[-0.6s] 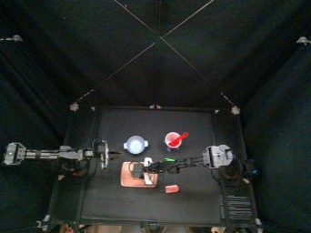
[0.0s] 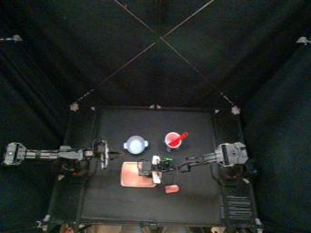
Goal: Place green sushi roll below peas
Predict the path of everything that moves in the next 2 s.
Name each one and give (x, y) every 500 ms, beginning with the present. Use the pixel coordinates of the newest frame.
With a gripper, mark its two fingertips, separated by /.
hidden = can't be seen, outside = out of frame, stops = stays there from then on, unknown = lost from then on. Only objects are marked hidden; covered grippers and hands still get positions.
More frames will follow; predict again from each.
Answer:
green sushi roll: (142, 173) (161, 173) (168, 175) stops
robot's right gripper: (144, 177)/(144, 168) (162, 176)/(161, 168) (168, 178)/(169, 169) stops

